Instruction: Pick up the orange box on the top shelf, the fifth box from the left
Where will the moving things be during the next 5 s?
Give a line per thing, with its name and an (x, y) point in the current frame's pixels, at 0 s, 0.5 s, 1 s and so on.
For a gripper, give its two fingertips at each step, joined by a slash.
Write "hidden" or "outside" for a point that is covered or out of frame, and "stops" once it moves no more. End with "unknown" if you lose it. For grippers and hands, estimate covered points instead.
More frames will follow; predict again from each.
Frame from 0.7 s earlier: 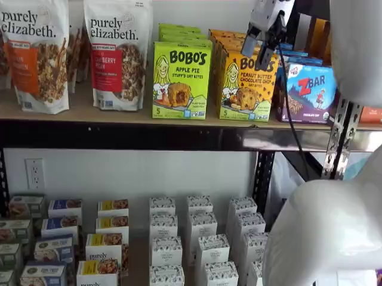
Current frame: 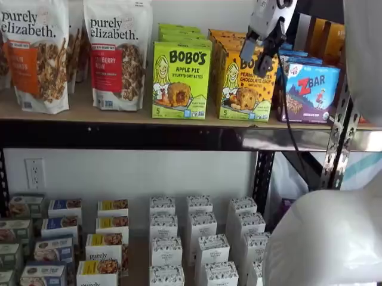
robot gripper: (245, 60)/(259, 76) (244, 48)/(256, 64) (245, 40)/(256, 56) (248, 39)/(260, 55) (252, 38)/(264, 55) (254, 42)/(266, 60) (255, 50)/(267, 69) (257, 58)/(268, 77) (255, 58)/(267, 78) (255, 58)/(264, 76) (255, 61)/(262, 75)

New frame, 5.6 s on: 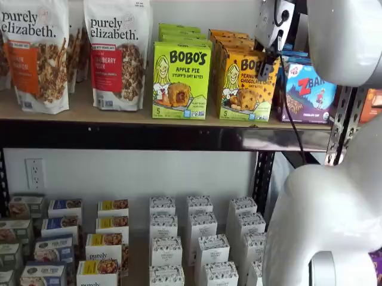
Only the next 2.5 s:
orange Bobo's peanut butter chocolate chip box: (248, 86) (248, 86) (248, 85) (252, 86) (261, 92) (267, 99)
robot gripper: (257, 64)/(261, 76) (257, 66)/(260, 78) (257, 64)/(260, 77) (261, 65)/(264, 78) (271, 71)/(274, 84) (278, 77)/(282, 91)

